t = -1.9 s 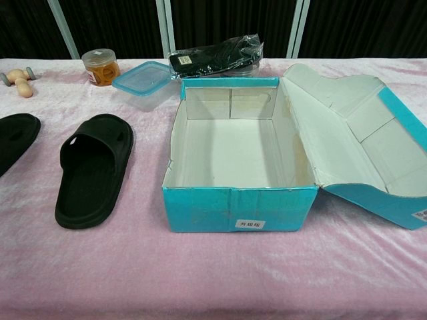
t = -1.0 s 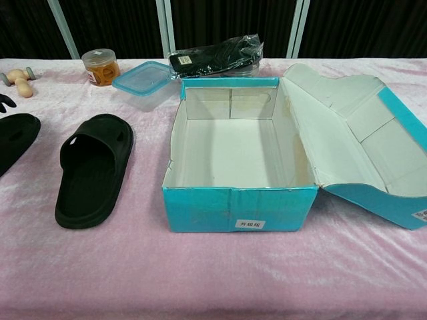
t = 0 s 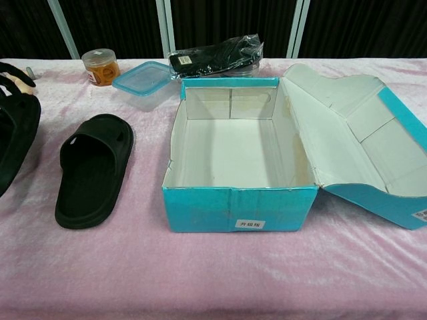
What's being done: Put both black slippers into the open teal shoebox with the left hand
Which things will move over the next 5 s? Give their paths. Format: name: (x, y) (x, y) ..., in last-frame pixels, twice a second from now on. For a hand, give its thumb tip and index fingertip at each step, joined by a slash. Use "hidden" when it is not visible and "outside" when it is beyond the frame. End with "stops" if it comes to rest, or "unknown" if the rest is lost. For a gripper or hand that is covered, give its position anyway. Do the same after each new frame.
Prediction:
black slipper: (9, 141) (74, 84) (168, 69) (246, 90) (267, 105) (276, 128) (277, 141) stops
left robot hand: (1, 115)/(35, 86) (63, 51)/(92, 26) (156, 32)/(176, 4) (234, 52)/(247, 13) (259, 72)/(274, 19) (274, 106)/(294, 48) (266, 128)/(288, 76) (259, 136)/(280, 75) (253, 136)/(272, 70) (238, 119)/(257, 49) (170, 80)/(183, 9)

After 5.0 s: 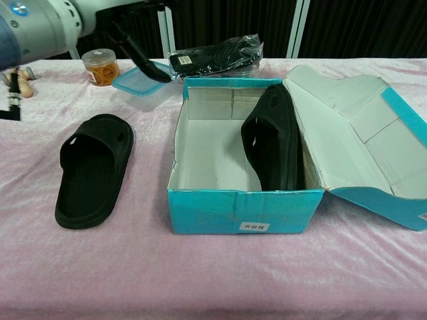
black slipper: (94, 171) (94, 171) (94, 171) (94, 172) (101, 148) (142, 117) (210, 93) (240, 108) (239, 127) (234, 133) (233, 133)
left robot hand: (170, 80)/(183, 9) (75, 143)/(101, 93) (77, 151)/(106, 105) (90, 151)/(121, 111) (93, 120)/(118, 87) (129, 86)/(148, 55) (189, 61)/(203, 31) (220, 78)/(237, 43) (222, 103)/(242, 62) (217, 118)/(235, 64) (199, 123)/(220, 60)

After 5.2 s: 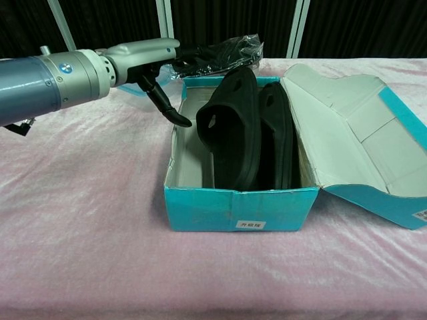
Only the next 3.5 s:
black slipper: (233, 133) (233, 133) (235, 135) (238, 137) (237, 140) (230, 147) (227, 147) (222, 147)
left robot hand: (191, 124)/(213, 59) (213, 101)/(221, 49) (247, 115)/(252, 72) (259, 115)/(265, 72) (253, 128)/(259, 86) (246, 137)/(250, 97) (220, 102)/(222, 56) (97, 63)/(87, 0)

